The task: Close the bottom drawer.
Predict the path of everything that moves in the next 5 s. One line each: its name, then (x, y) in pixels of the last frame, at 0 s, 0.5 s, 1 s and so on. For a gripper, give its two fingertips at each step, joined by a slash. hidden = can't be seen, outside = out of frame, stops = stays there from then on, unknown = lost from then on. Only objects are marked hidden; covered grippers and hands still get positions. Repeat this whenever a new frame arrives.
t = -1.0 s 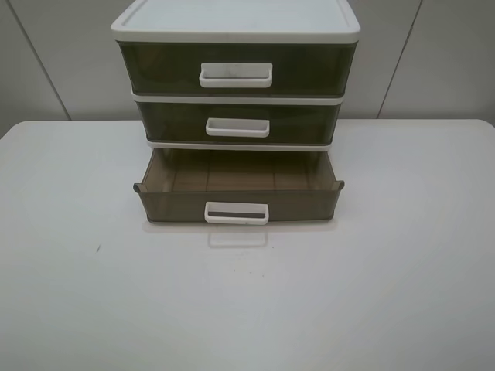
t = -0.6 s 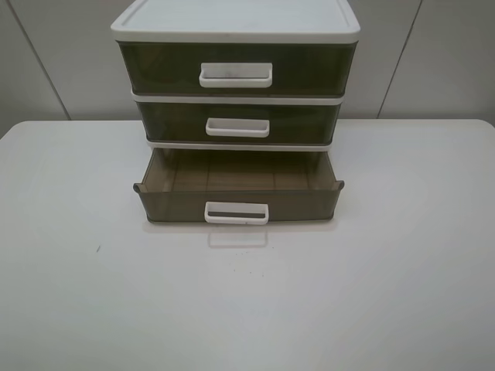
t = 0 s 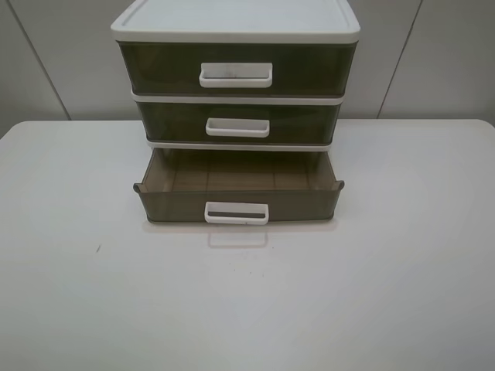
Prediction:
translucent drawer with white handle: (239, 185) (239, 185) (239, 185) (239, 185) (239, 185) (239, 185) (239, 185) (240, 185) (240, 182) (240, 176) (239, 170)
black robot gripper: outside outside outside (282, 159)/(284, 152) (244, 187)/(247, 182) (209, 215)/(212, 211) (211, 219)/(210, 210) (213, 220)/(211, 209) (213, 215)/(212, 204) (209, 204)/(209, 193) (206, 192)/(206, 182)

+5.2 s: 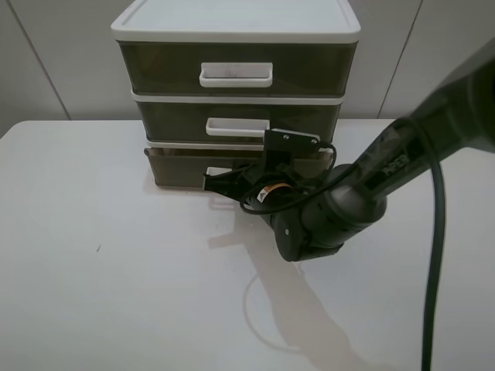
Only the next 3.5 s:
black robot gripper: (204, 188)/(205, 177) (202, 189)/(202, 177) (231, 200)/(230, 189) (282, 208)/(282, 197) outside outside outside outside

